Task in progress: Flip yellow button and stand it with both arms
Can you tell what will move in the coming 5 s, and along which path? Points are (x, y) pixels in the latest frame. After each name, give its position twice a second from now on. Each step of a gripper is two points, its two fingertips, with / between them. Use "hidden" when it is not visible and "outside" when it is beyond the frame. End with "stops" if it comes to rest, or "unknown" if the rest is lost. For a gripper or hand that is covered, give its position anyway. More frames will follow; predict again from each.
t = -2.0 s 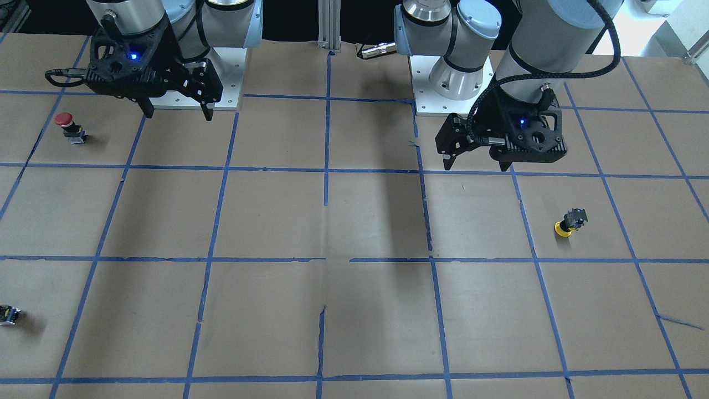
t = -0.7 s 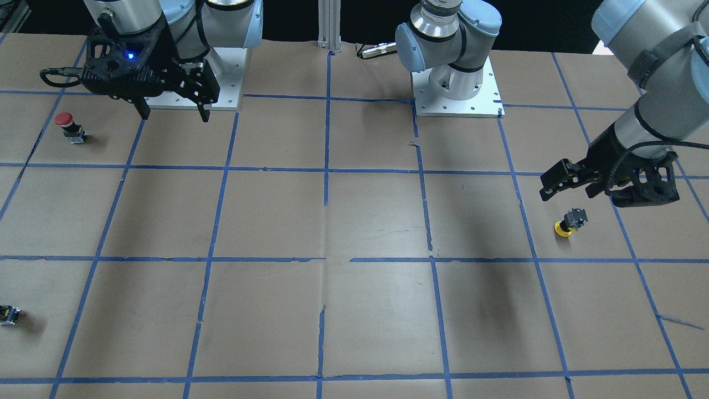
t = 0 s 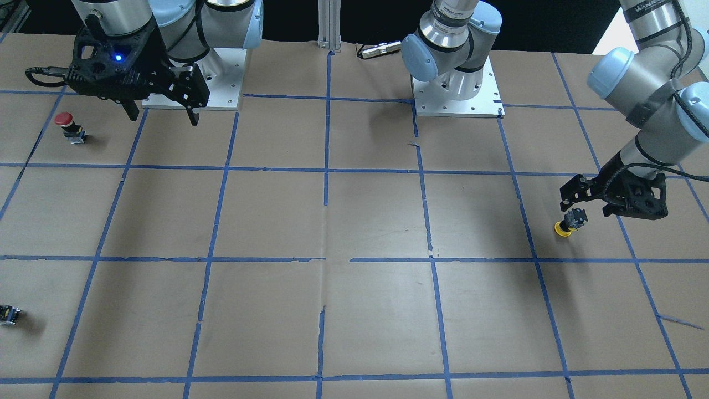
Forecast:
yellow push button: (571, 223) (571, 223) (571, 223) (572, 224) (573, 225) (507, 224) (438, 219) (364, 198) (334, 174) (303, 149) (292, 137)
robot's left gripper: (601, 213)/(562, 208) (597, 215)/(560, 209) (592, 218)/(559, 214) (583, 220)/(565, 217) (585, 221)/(572, 219) (541, 220)/(531, 215) (451, 219)/(445, 213) (378, 199)/(376, 191) (349, 181)/(351, 170) (316, 155)/(321, 142) (299, 139)/(304, 124)
robot's right gripper: (193, 122)/(138, 118) (188, 123)/(134, 118) (186, 125)/(132, 120) (186, 125)/(132, 119) (186, 125)/(132, 120) (188, 126)/(135, 120) (207, 136)/(170, 118) (223, 147)/(208, 120) (223, 157)/(220, 124) (232, 175)/(230, 144) (248, 172)/(243, 143)

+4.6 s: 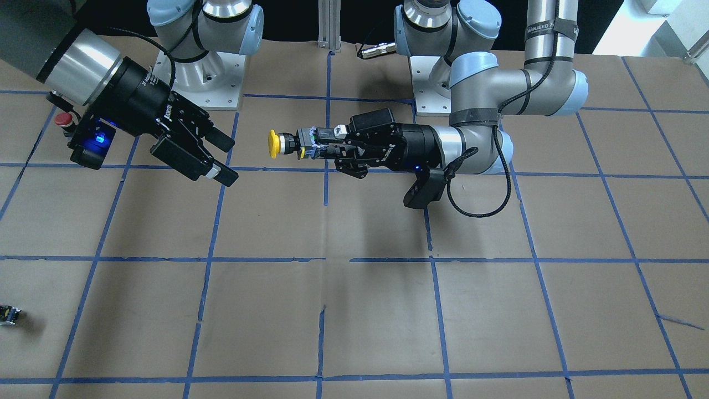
yellow push button: (297, 144) (290, 135) (283, 127) (281, 123) (281, 122) (281, 121) (282, 120) (283, 118) (270, 127) (227, 148) (155, 174)
robot's left gripper: (311, 150)/(316, 137) (297, 137)/(303, 122) (295, 134)/(301, 118) (295, 132)/(301, 116) (294, 131)/(300, 115) (294, 129)/(300, 113) (294, 129)/(300, 113) (294, 129)/(300, 112) (298, 141)/(315, 95) (300, 146)/(297, 102) (350, 191)/(317, 165)
robot's right gripper: (234, 177)/(232, 146) (250, 170)/(245, 141) (250, 158)/(248, 128) (255, 142)/(252, 114) (260, 140)/(257, 112) (263, 139)/(260, 115) (266, 136)/(264, 120) (268, 133)/(266, 120) (263, 136)/(262, 123) (213, 164)/(211, 153) (136, 194)/(124, 186)

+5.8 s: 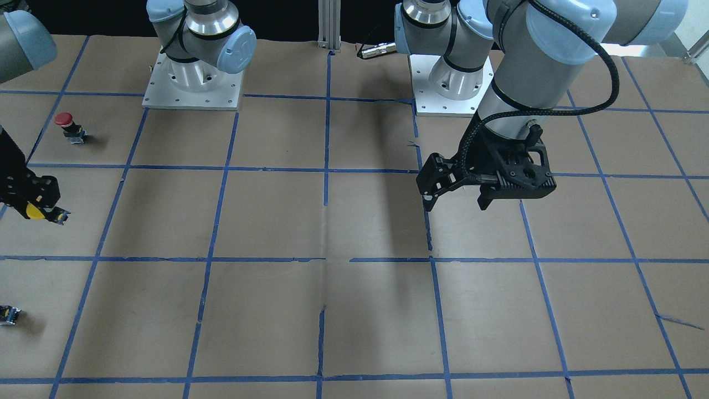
yellow push button: (47, 214) (25, 215) (27, 218) (31, 216) (35, 215) (39, 213) (40, 212) (43, 211) stops
robot's left gripper: (475, 209)/(426, 209) (497, 190)/(446, 192) (500, 160)/(448, 160) (502, 154)/(449, 154) stops
robot's right gripper: (56, 218)/(36, 217) (33, 219)/(12, 219) (33, 222)/(14, 222) (44, 222)/(26, 223) (43, 217)/(26, 218) (43, 216)/(26, 216) (45, 214)/(28, 215) (44, 212)/(23, 213) (49, 207)/(17, 207) (23, 190)/outside (34, 191)/outside

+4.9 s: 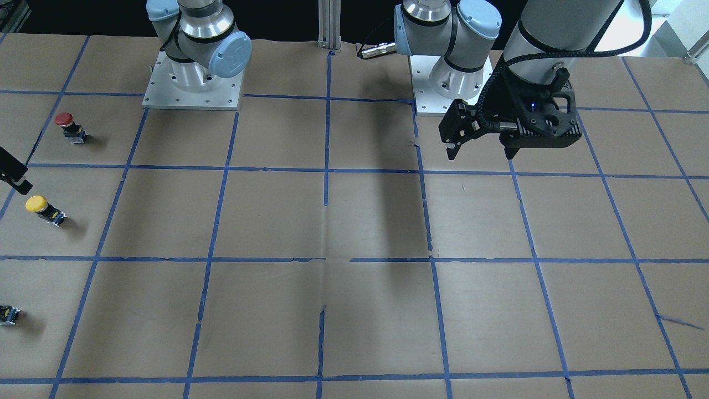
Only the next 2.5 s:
robot's right gripper: (27, 192)/outside (98, 176)/(50, 165) (163, 133)/(106, 126) (175, 125)/(119, 119) (203, 119)/(149, 117) (202, 123)/(148, 122)

